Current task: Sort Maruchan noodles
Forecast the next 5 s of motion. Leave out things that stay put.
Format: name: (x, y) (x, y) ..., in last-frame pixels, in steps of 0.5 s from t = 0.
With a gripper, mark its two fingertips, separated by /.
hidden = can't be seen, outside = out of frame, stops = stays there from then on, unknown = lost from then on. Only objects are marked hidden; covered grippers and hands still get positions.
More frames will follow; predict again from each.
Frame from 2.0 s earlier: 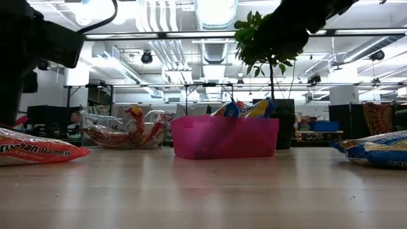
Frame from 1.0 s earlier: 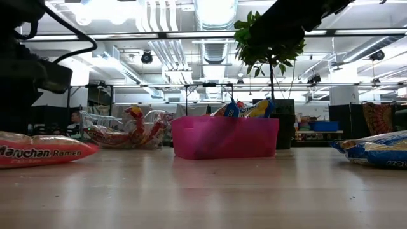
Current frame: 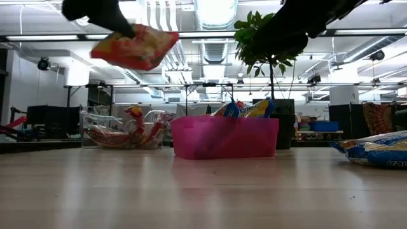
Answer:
orange chicken ramen packet: (135, 47) (167, 78) (183, 104) (188, 110) (193, 116) (193, 117) (193, 118) (193, 121) stops
robot's left gripper: (132, 37)/(132, 37) (164, 63)/(164, 63) (182, 92)/(183, 92) (194, 95)/(194, 95) (195, 98)/(200, 100) (199, 90)/(205, 95) (198, 107)/(201, 109) (203, 123)/(204, 124) (197, 73)/(198, 74) outside outside
robot's right gripper: (253, 39)/(251, 49) (254, 41)/(251, 49) (253, 42)/(251, 50) (252, 42)/(251, 50) (252, 41)/(251, 50) (252, 43)/(251, 51) (252, 46)/(252, 54) (252, 47)/(252, 54) (253, 46)/(253, 56) (271, 25)/(270, 47) (387, 77)/(384, 86)

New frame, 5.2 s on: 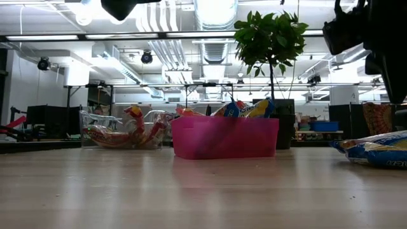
blue soy sauce ramen packet: (383, 150) (363, 151) (343, 152) (323, 153) (323, 153) (311, 154) (288, 152) (249, 97) (220, 91) (206, 114) (193, 119)
robot's left gripper: outside (159, 2)/outside (160, 0)/outside (166, 44)/(166, 41) (171, 56)/(171, 53) (174, 51)/(173, 48) (177, 49)/(177, 47) (167, 9)/(168, 7) outside (138, 13)/(138, 12) (138, 12)/(138, 11)
robot's right gripper: (405, 96)/(403, 100) outside (316, 140)/(315, 141) (347, 117)/(347, 119) (361, 117)/(363, 127) (325, 137)/(335, 157) (292, 146)/(296, 153) (261, 67)/(261, 67) (222, 47)/(222, 47) (189, 88)/(189, 88) (184, 112)/(185, 113)

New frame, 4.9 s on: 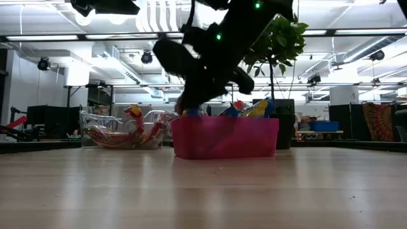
blue soy sauce ramen packet: (193, 121) (193, 114) (192, 110) stops
blue soy sauce ramen packet: hidden hidden hidden hidden hidden hidden hidden hidden hidden (114, 70) (118, 62)
robot's left gripper: (138, 12)/(138, 11) (137, 12)/(138, 11) (138, 11)/(138, 10) (137, 11)/(138, 8) (83, 70)/(83, 65) outside outside outside (90, 78)/(90, 78) (127, 31)/(127, 31) (136, 17)/(136, 17)
robot's right gripper: (184, 108)/(185, 108) (191, 93)/(199, 95) (217, 79)/(222, 80) (236, 67)/(236, 67) (267, 33)/(267, 33) (267, 21)/(267, 21) (266, 25)/(266, 25) (266, 25)/(266, 25) (242, 21)/(242, 22) (195, 19)/(193, 23) (163, 22)/(154, 26)

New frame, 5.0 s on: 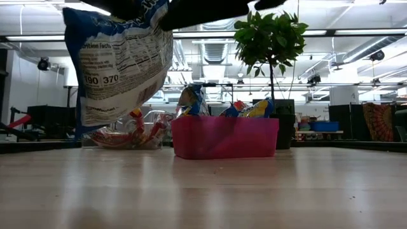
blue soy sauce ramen packet: (118, 62) (127, 61) (165, 67) (203, 47) (217, 86) (219, 97) (217, 97) (216, 98) (217, 99) (219, 104) (221, 109)
robot's left gripper: (136, 17)/(136, 17) (140, 14)/(139, 14) outside (117, 1)/(118, 3) (112, 9)/(115, 13) (113, 10)/(116, 14) (114, 11)/(116, 14) (115, 9)/(117, 12) (116, 8)/(118, 10) (117, 6)/(119, 8) (126, 9)/(128, 9)
robot's right gripper: (163, 22)/(154, 26) (153, 18)/(151, 20) (173, 27)/(173, 27) (205, 28)/(205, 28) (221, 79)/(221, 79) (221, 90)/(221, 90) (224, 68)/(225, 72) (190, 42)/(191, 43) (189, 73)/(189, 73) (196, 78)/(196, 78) (205, 80)/(205, 81)

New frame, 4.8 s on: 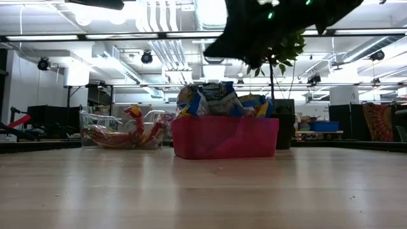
blue soy sauce ramen packet: (219, 106) (224, 115) stops
orange chicken ramen packet: hidden hidden hidden hidden hidden hidden hidden (364, 153) (341, 154) (233, 160) (169, 163)
robot's left gripper: (121, 8)/(122, 7) (129, 13)/(131, 13) (130, 10)/(132, 9) (130, 10)/(132, 8) (132, 6)/(134, 4) (133, 1)/(136, 0) (134, 1)/(136, 0) (138, 3)/outside (137, 15)/(136, 10) (145, 24)/(146, 17) (101, 48)/(78, 28)
robot's right gripper: (203, 53)/(203, 53) (199, 112)/(199, 112) (193, 82)/(193, 82) (191, 94)/(191, 94) (246, 21)/(246, 21) outside outside outside outside (338, 115)/(338, 115) (331, 106)/(331, 106)

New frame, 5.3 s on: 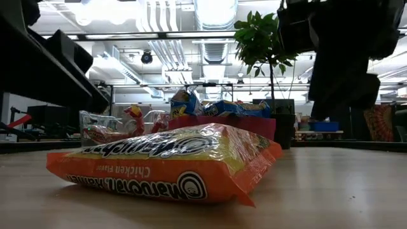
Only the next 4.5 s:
orange chicken ramen packet: (169, 163) (170, 162) (168, 156) (160, 132) (157, 85) (166, 51) (196, 63) (215, 97) (219, 101) (223, 105)
robot's left gripper: (103, 105)/(88, 100) (99, 156)/(90, 158) (99, 170)/(92, 174) (105, 167)/(100, 170) (98, 136)/(92, 137) outside outside outside stops
robot's right gripper: (315, 97)/(317, 112) (261, 121)/(275, 160) (202, 92)/(219, 148) (181, 115)/(191, 150) (185, 99)/(185, 103) outside (206, 49)/(207, 50) (213, 95)/(214, 96) (219, 98)/(223, 99) (214, 66)/(216, 68)

